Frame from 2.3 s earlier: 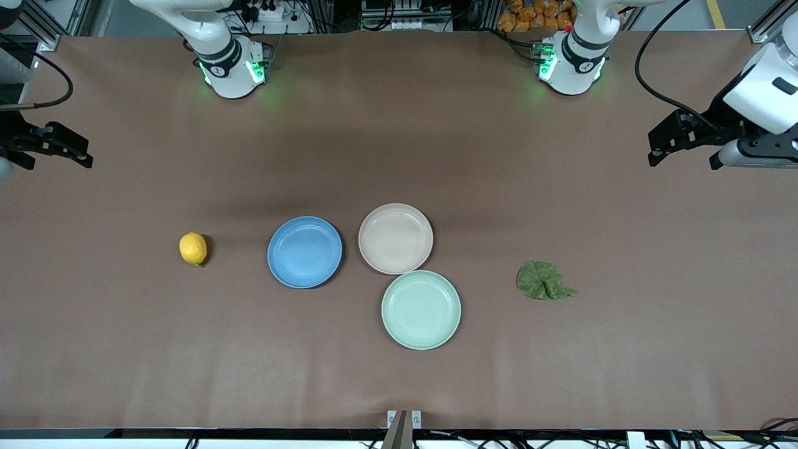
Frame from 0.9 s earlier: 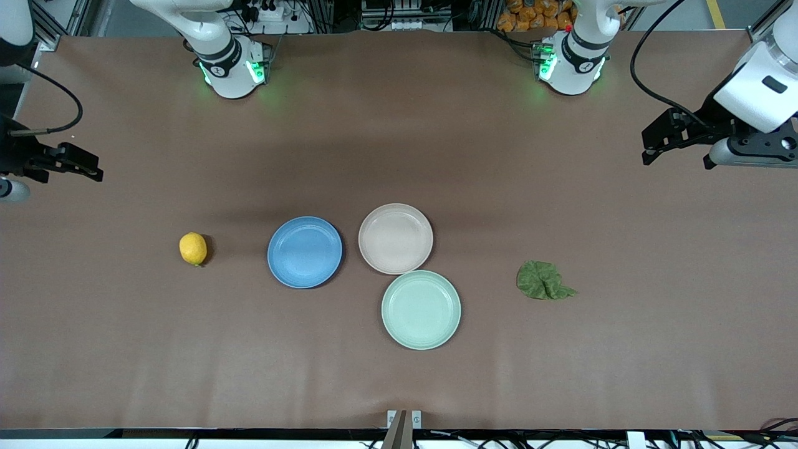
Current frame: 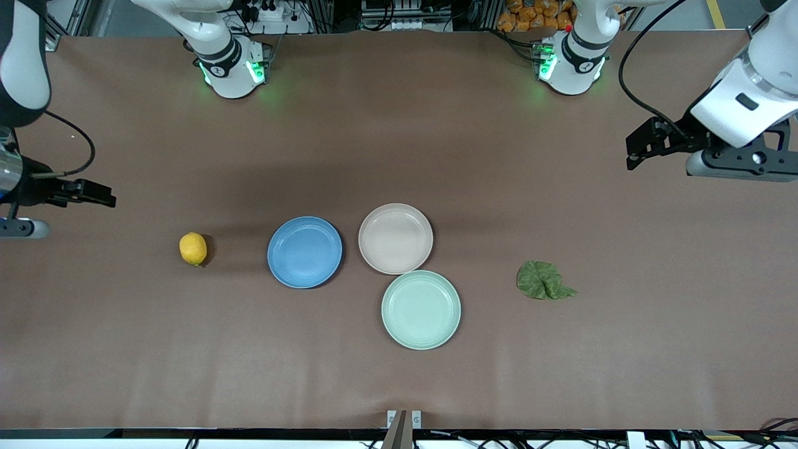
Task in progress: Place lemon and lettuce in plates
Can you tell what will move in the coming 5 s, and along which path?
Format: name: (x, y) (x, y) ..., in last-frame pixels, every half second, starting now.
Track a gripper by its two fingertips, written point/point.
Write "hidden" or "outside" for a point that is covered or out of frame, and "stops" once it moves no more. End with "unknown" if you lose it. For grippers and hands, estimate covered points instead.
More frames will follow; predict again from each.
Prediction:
robot's left gripper: (629, 167)/(684, 171) (614, 195)/(666, 199) (599, 217)/(646, 221) (577, 245)/(620, 248) (552, 255)/(593, 255) (545, 266)/(584, 265) (551, 276)/(588, 271) (540, 286)/(574, 274) (532, 296)/(563, 281) (528, 295)/(557, 281) (527, 293)/(556, 279)
robot's right gripper: (69, 203)/(113, 202) (74, 218)/(117, 218) (78, 225)/(120, 225) (98, 237)/(137, 237) (121, 247)/(158, 248) (147, 248)/(182, 248) (166, 254)/(199, 254) (176, 256)/(207, 256) (180, 256)/(211, 255) (189, 258)/(208, 258) (189, 258)/(208, 257)

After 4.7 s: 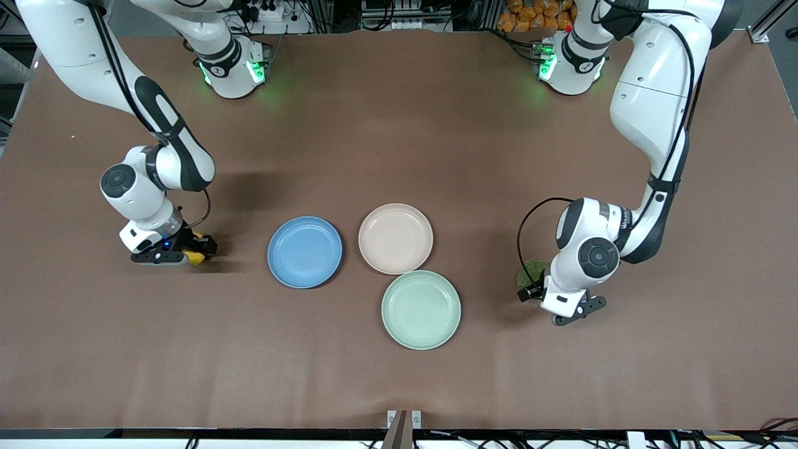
yellow lemon: (193, 249) (194, 250) (204, 252) (229, 252) (262, 250) (289, 249) (304, 251) stops
green lettuce leaf: (545, 281) (545, 281) (549, 283) (532, 278) (505, 267) (468, 252) (427, 229) (403, 222) (391, 233) stops
robot's left gripper: (528, 294)/(557, 280) (529, 292)/(555, 280) (539, 292)/(544, 289) (538, 295)/(540, 295) (498, 277)/(499, 277) (461, 260)/(462, 260) (420, 237)/(421, 236) (396, 224)/(397, 223) (381, 220)/(397, 213) (423, 246)/(455, 232) (491, 254)/(525, 237)
robot's right gripper: (189, 258)/(208, 258) (189, 256)/(208, 256) (195, 257)/(214, 258) (229, 261)/(249, 262) (263, 255)/(283, 257) (284, 255)/(304, 257) (298, 258)/(319, 258) (292, 259)/(323, 259) (284, 261)/(317, 262) (256, 263)/(292, 266) (193, 267)/(233, 266)

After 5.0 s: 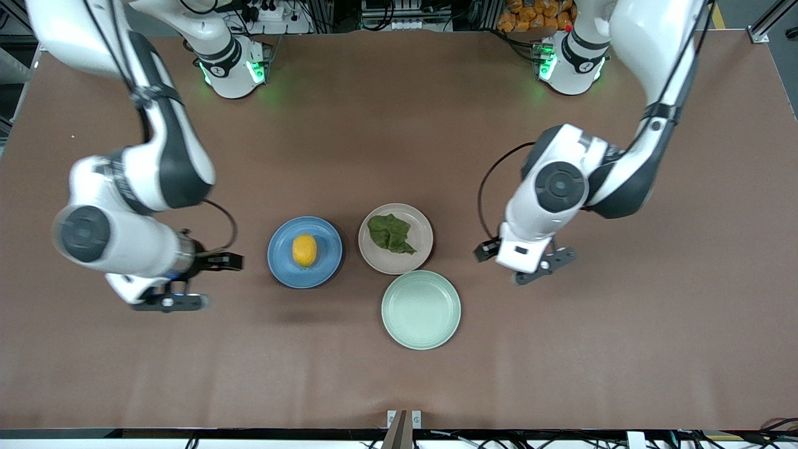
robot's left gripper: (488, 255)/(522, 238) (511, 222)/(548, 208) (522, 192)/(560, 182) (565, 193)/(608, 183) (590, 190)/(639, 184) (616, 151)/(671, 151) (631, 135)/(688, 135) (643, 137)/(700, 138) (640, 142)/(698, 143) stops
robot's right gripper: (197, 267)/(237, 266) (143, 253)/(188, 252) (92, 213)/(140, 214) (78, 192)/(127, 194) (82, 192)/(129, 194) (68, 187)/(116, 190) (48, 181)/(97, 185) (37, 178)/(87, 183) stops

